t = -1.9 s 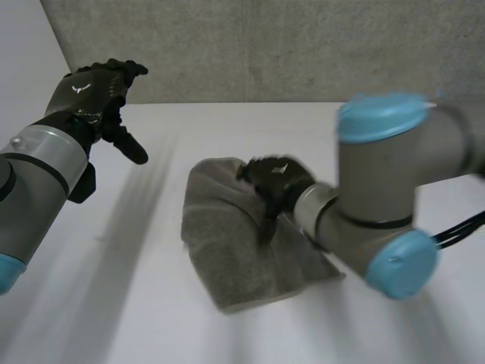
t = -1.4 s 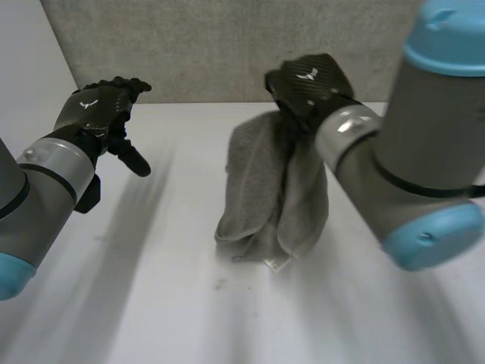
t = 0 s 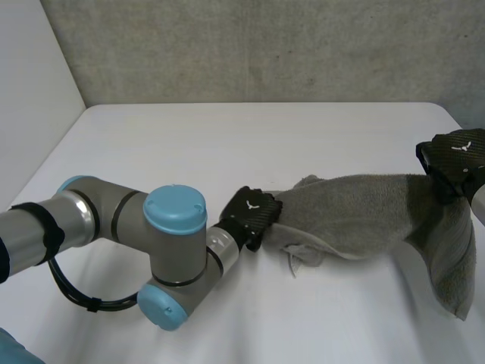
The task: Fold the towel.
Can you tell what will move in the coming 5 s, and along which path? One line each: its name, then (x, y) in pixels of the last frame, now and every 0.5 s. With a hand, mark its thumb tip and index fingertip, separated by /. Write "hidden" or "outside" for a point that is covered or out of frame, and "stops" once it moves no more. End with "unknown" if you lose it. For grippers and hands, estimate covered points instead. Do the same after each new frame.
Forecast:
grey towel: (373, 223) (303, 176) (274, 145) (294, 156) (299, 205) (290, 221) (294, 227) (296, 228) (296, 228) (296, 228) (293, 225)
left robot hand: (253, 246)/(277, 212) (173, 106)/(202, 70) (151, 66)/(175, 46) (150, 91)/(169, 69) (163, 171)/(180, 145) (169, 189)/(185, 164) (170, 185)/(185, 160) (171, 183)/(186, 158) (173, 183)/(187, 158) stops
right robot hand: (445, 199)/(428, 171) (457, 182)/(436, 155) (407, 118)/(393, 93) (387, 121)/(374, 104) (377, 181)/(360, 149) (385, 215)/(363, 157) (408, 211)/(389, 144) (408, 250)/(383, 183) (394, 334)/(353, 268) (389, 320)/(351, 263) (388, 299)/(353, 256)

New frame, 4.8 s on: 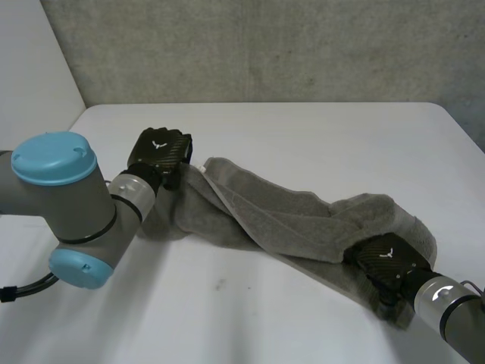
grey towel: (296, 228) (288, 219) (284, 207) (296, 208) (283, 82) (258, 153) (255, 186) (255, 194) (249, 199) (247, 199) (240, 201)
left robot hand: (173, 187)/(188, 162) (173, 187)/(188, 162) (161, 186)/(177, 161) (130, 203)/(152, 177) outside (133, 170)/(152, 147) (134, 229)/(159, 190) (130, 227)/(161, 184) (120, 248)/(157, 202) (165, 234)/(201, 183) (116, 231)/(143, 178)
right robot hand: (386, 312)/(349, 260) (390, 278)/(358, 250) (436, 223)/(413, 193) (471, 180)/(447, 159) outside (385, 162)/(364, 143) (399, 218)/(377, 189) (401, 234)/(379, 202) stops

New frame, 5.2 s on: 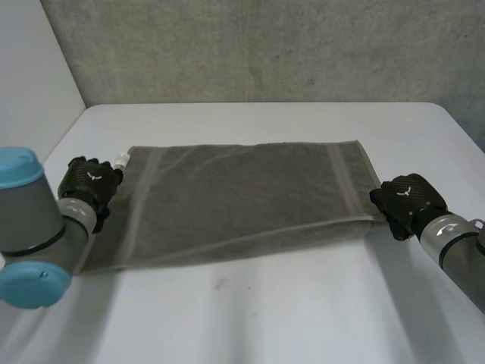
grey towel: (237, 202) (237, 203) (239, 201) (250, 207) (264, 215) (266, 204) (266, 194) (265, 197) (264, 196) (269, 200) (277, 206)
left robot hand: (97, 229)/(120, 176) (114, 270)/(146, 214) (119, 265)/(144, 230) (114, 254)/(139, 226) (107, 244)/(134, 218) (141, 189)/(158, 169) (158, 166)/(174, 133) (153, 188)/(172, 127) (147, 216)/(164, 145) (141, 218)/(155, 145) (131, 212)/(142, 136)
right robot hand: (399, 237)/(377, 204) (399, 237)/(376, 204) (399, 237)/(376, 204) (418, 238)/(392, 209) (442, 241)/(411, 214) (400, 189)/(380, 169) (384, 157)/(368, 125) (402, 188)/(381, 135) (414, 223)/(394, 187) (366, 200)/(346, 173) (286, 167)/(261, 135)

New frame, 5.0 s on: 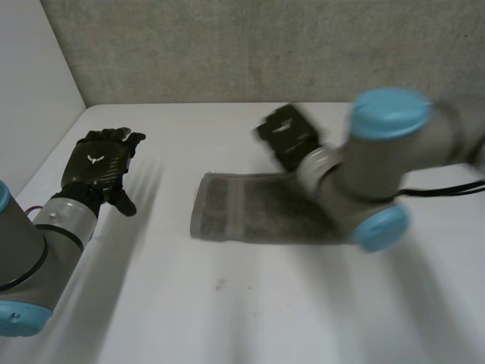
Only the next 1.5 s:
grey towel: (277, 206) (271, 207) (266, 207) (261, 208)
left robot hand: (131, 212)/(142, 136) (133, 207)/(144, 130) (135, 202)/(145, 124) (137, 198)/(145, 119)
right robot hand: (286, 167)/(261, 135) (261, 195)/(233, 165) (236, 223)/(205, 195) (216, 245)/(182, 218)

